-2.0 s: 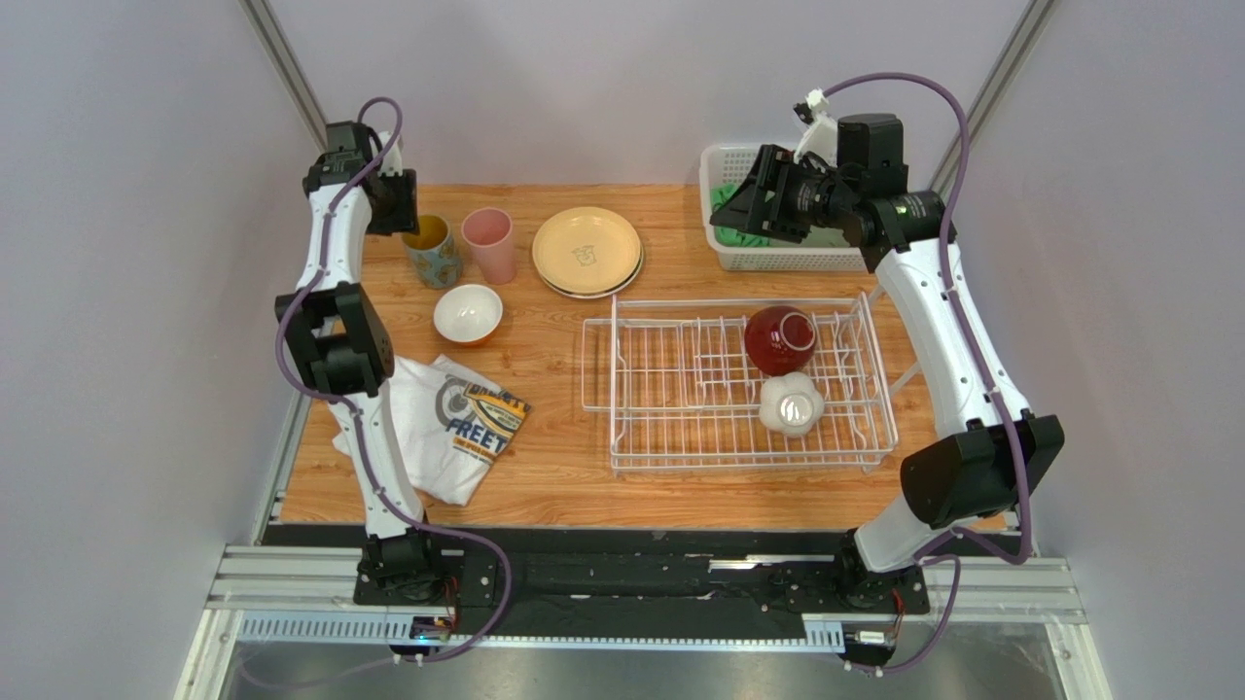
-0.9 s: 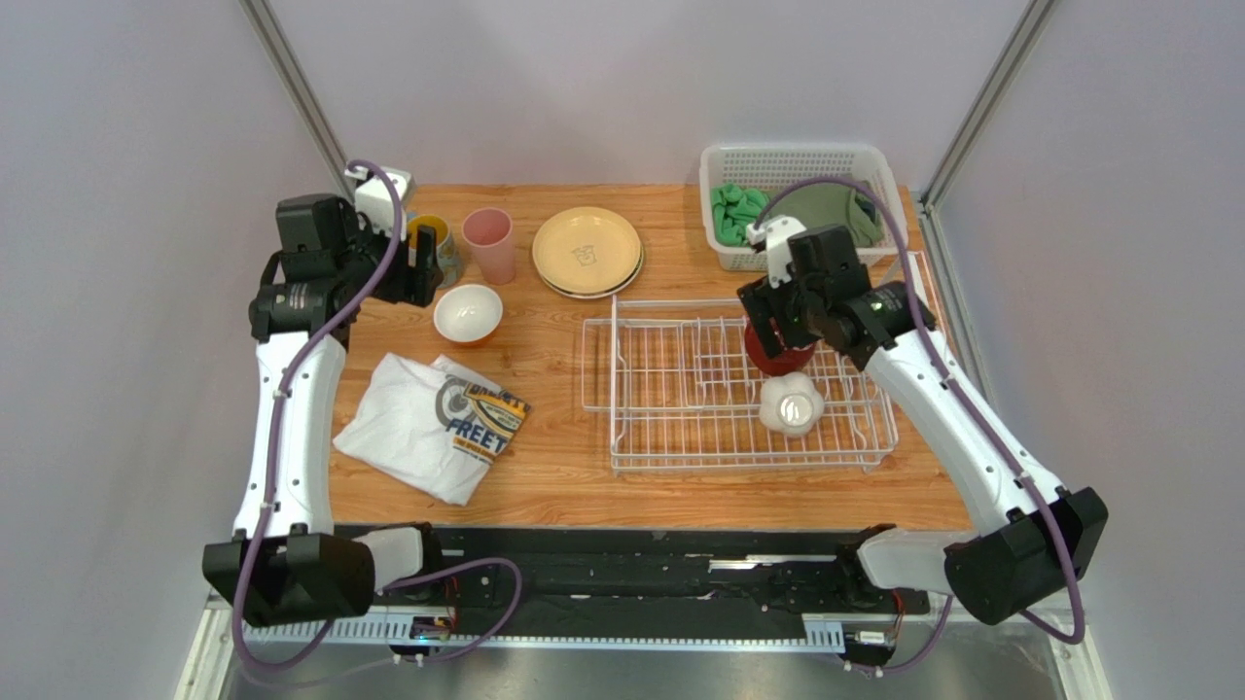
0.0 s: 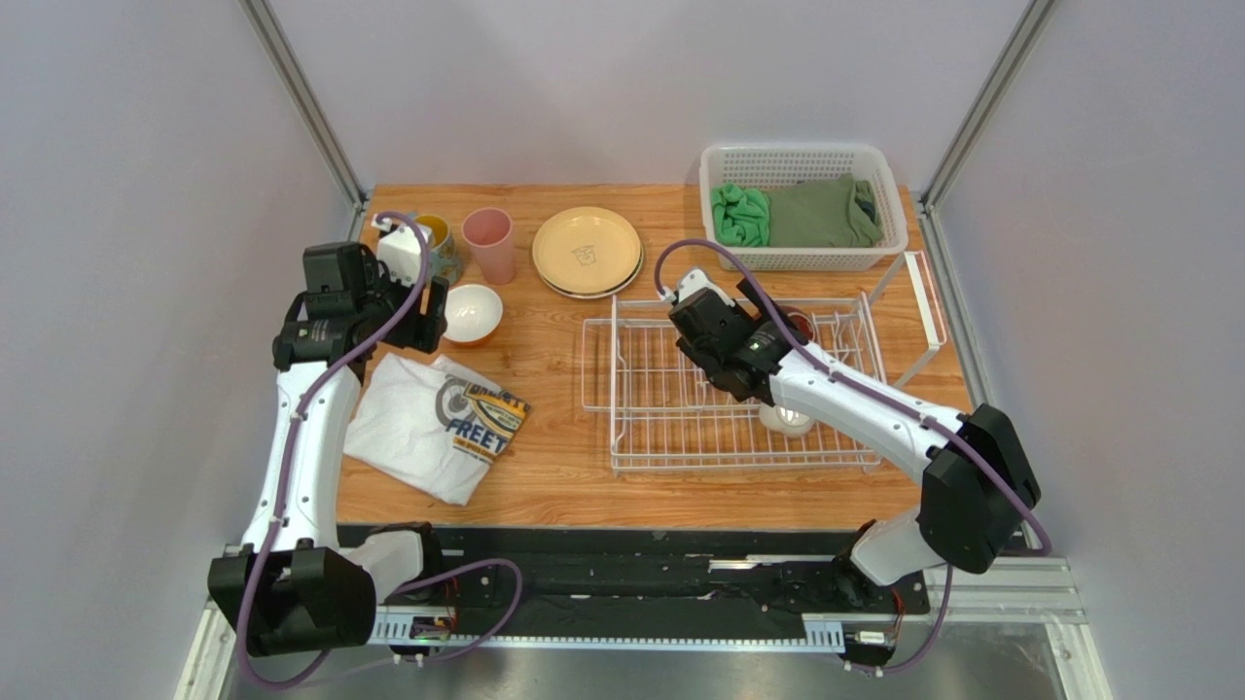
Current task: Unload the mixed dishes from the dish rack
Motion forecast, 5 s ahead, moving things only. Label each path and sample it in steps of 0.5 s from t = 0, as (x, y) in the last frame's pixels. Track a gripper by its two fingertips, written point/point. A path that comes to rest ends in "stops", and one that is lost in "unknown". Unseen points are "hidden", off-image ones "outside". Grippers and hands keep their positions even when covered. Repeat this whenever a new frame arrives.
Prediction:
red bowl with white inside: (780, 340) (780, 340) (780, 340) (780, 340) (780, 340) (780, 340) (780, 340) (784, 338) (790, 334) (803, 326) hidden
robot's right gripper: (740, 357)/(783, 321) (740, 359)/(781, 324) (745, 358)/(787, 325) (746, 354)/(790, 323) (746, 353)/(789, 324) (753, 347)/(794, 322) (755, 347)/(793, 323) (758, 343)/(794, 322) (761, 341)/(797, 321) (774, 330)/(813, 311) (771, 329)/(814, 308)

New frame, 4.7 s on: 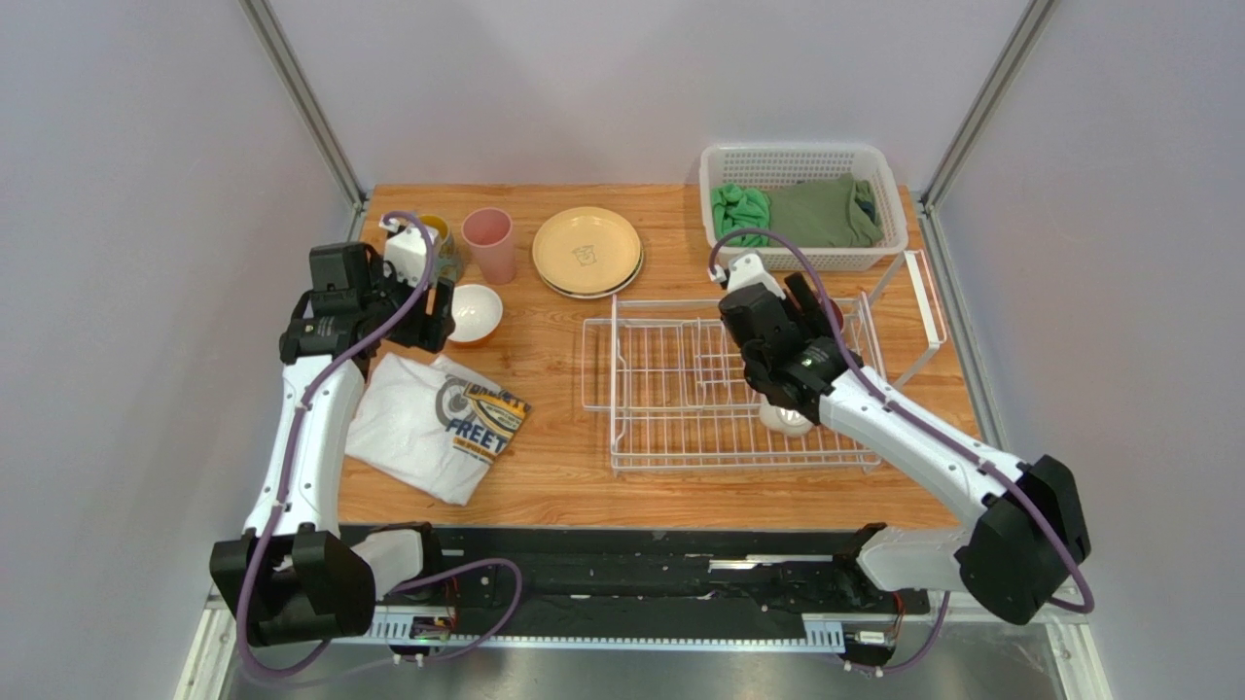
red bowl with white inside: (809, 323) hidden hidden (702, 328) (683, 337) (676, 342) (673, 344) (670, 344) (665, 343) (659, 343) (650, 341)
robot's left gripper: (414, 311)/(453, 325) (442, 305)/(474, 322) (507, 289)/(532, 319) (587, 285)/(606, 326) (639, 303)/(653, 346) (660, 309)/(665, 325) (662, 311)/(665, 317) (656, 307)/(659, 314) (651, 309)/(654, 316) (650, 304)/(652, 309) (643, 306)/(646, 310)
robot's right gripper: (779, 334)/(820, 314) (754, 331)/(798, 307) (718, 336)/(758, 306) (691, 341)/(724, 307) (682, 347)/(712, 312) (674, 355)/(701, 320) (673, 351)/(701, 320) (672, 348)/(702, 317) (673, 340)/(713, 304) stops

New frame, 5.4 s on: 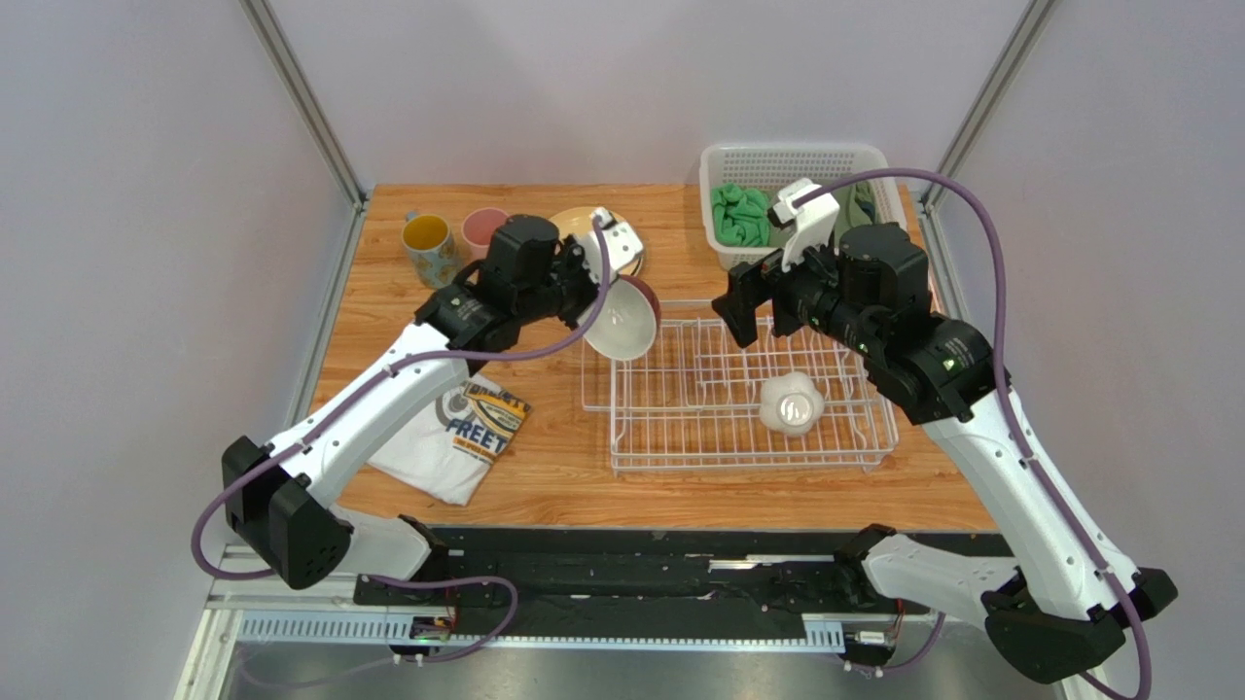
red bowl with white inside: (622, 317) (519, 284) (453, 282) (462, 285) (465, 294) (468, 300) stops
robot's left gripper: (602, 282)/(605, 286) (483, 260)/(487, 263) (428, 276)/(432, 278) (437, 287)/(441, 288) (440, 294)/(444, 294) (444, 304)/(447, 305) (444, 304)/(447, 305) (440, 304)/(446, 305) (439, 303)/(448, 305) (434, 300)/(447, 303) (421, 266)/(446, 273)
robot's right gripper: (715, 302)/(770, 269) (719, 297)/(775, 268) (711, 301)/(765, 273) (711, 302)/(764, 273) (711, 302)/(765, 273) (711, 303)/(764, 274) (712, 303)/(766, 274) (712, 303)/(766, 274) (713, 305)/(766, 275) (716, 308)/(770, 278) (747, 364)/(801, 331)

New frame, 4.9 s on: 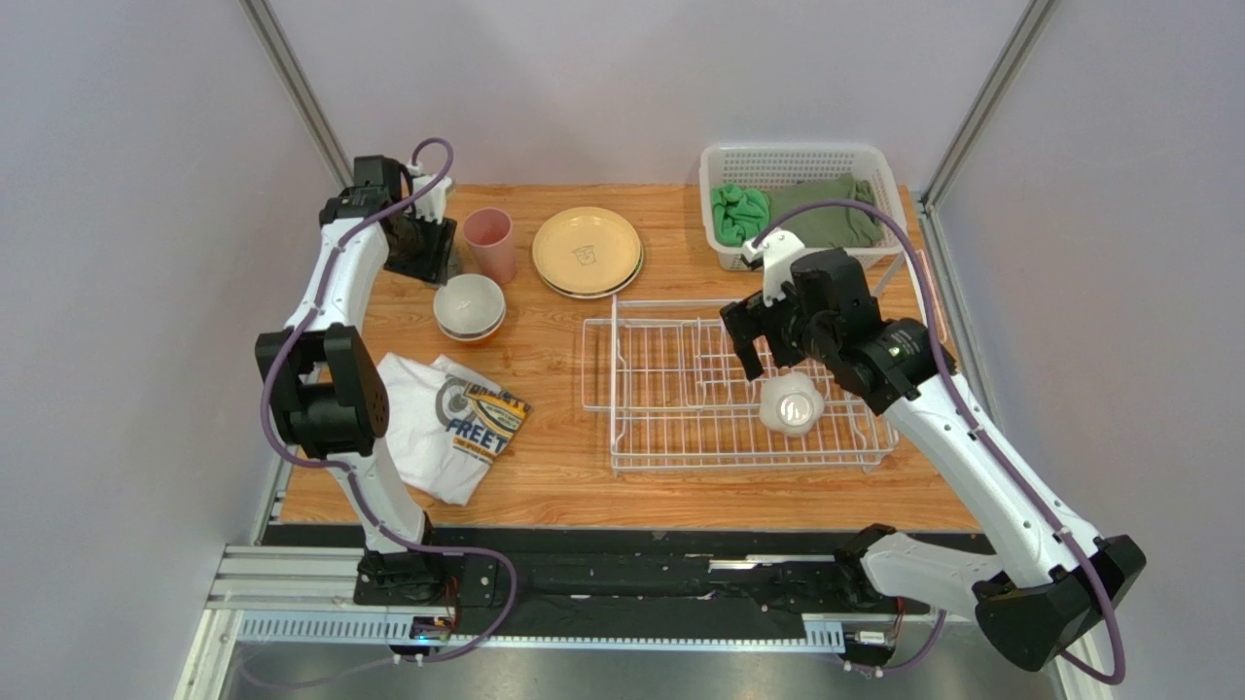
robot's left gripper: (424, 275)/(447, 281) (416, 265)/(443, 274) (428, 285)/(453, 295) (430, 287)/(454, 299) stops
robot's right gripper: (738, 349)/(792, 318) (767, 395)/(816, 357) (787, 407)/(827, 363) (795, 413)/(820, 369) (797, 406)/(815, 366) (796, 400)/(810, 365) (795, 406)/(806, 373) (799, 394)/(806, 375) (796, 408)/(806, 377) stops

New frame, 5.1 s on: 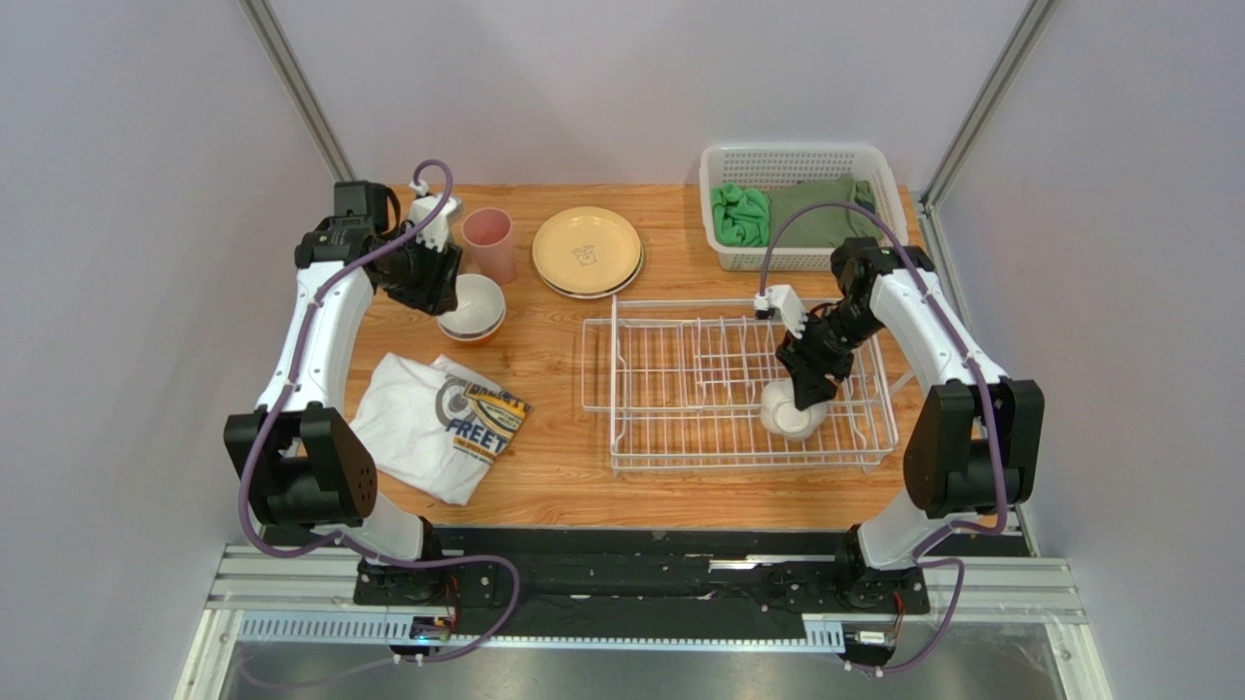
white bowl with patterned inside: (792, 408) (792, 406) (786, 397) (773, 365) (727, 353) (697, 366) (693, 376) (696, 389) (682, 384) (678, 366) (671, 359)
robot's left gripper: (433, 294)/(457, 305) (433, 295)/(457, 306) (445, 295)/(468, 306) (542, 292)/(555, 311) (625, 303)/(623, 326) (678, 336)/(665, 362) (688, 359)/(678, 376) (688, 382)/(682, 392) (689, 379)/(685, 386) (684, 381)/(684, 381) (677, 376)/(677, 376)
robot's right gripper: (799, 406)/(805, 385) (798, 404)/(805, 383) (796, 395)/(802, 372) (791, 369)/(801, 341) (743, 354)/(749, 320) (719, 370)/(721, 334) (714, 379)/(715, 343) (720, 394)/(720, 359) (715, 394)/(718, 359) (722, 371)/(727, 346) (738, 372)/(747, 339)

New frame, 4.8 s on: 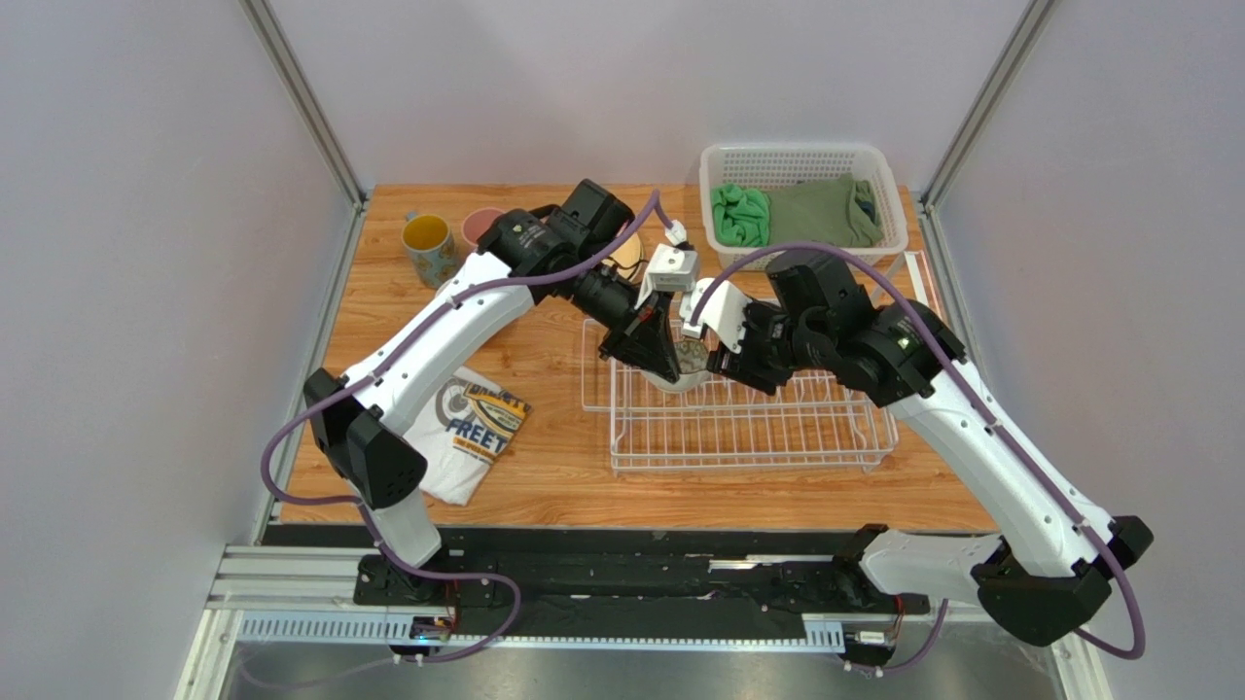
white bowl with patterned inside: (677, 364) (660, 350) (595, 293) hidden (473, 297) (471, 301) hidden hidden (469, 305) stops
robot's left gripper: (680, 380)/(680, 380) (661, 365)/(661, 365) (619, 305)/(619, 305) (528, 279)/(528, 279) (497, 297)/(497, 297) (494, 285)/(494, 285) (496, 299)/(496, 299) (497, 306)/(497, 306) (493, 306)/(494, 307) (480, 296)/(498, 310) (447, 237)/(495, 266)
robot's right gripper: (731, 370)/(739, 338) (744, 379)/(754, 345) (750, 396)/(759, 364) (748, 392)/(758, 361) (745, 398)/(755, 367) (746, 402)/(755, 372) (747, 405)/(756, 375) (749, 405)/(759, 376) (750, 407)/(760, 378) (752, 405)/(763, 376) (754, 377)/(777, 347)

